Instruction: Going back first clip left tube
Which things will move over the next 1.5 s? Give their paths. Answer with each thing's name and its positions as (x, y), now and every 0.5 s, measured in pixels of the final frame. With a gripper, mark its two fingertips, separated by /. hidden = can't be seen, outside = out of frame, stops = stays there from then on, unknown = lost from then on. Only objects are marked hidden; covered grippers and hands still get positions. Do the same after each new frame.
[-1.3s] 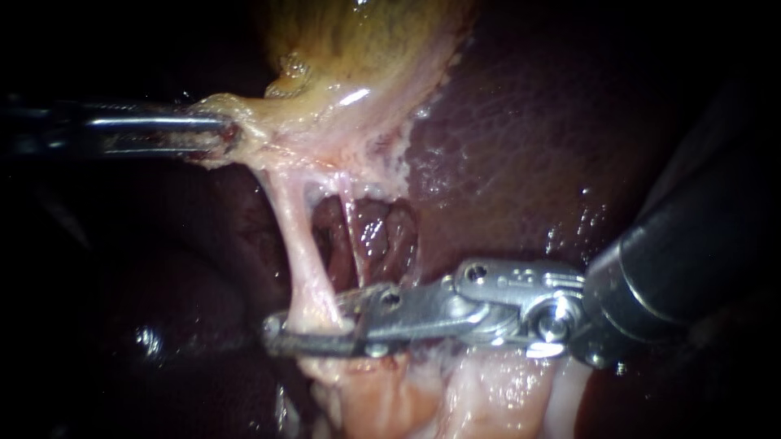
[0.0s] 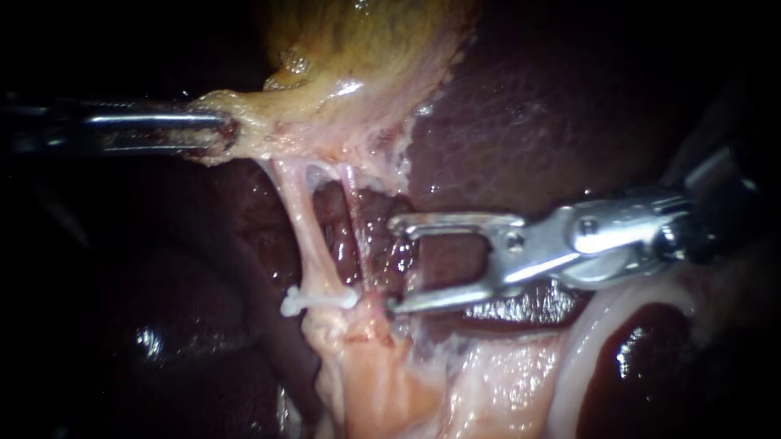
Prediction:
white surgical clip: (320, 300) (321, 300) (332, 307) (338, 311)
yellow-green gallbladder with pink tubes: (348, 91) (348, 90) (362, 96) (371, 100)
left gripper: (237, 124)/(228, 146) (240, 123)/(232, 146) (292, 137)/(284, 158) (323, 145)/(315, 165)
right gripper: (393, 224)/(390, 306) (476, 204)/(477, 287) stops

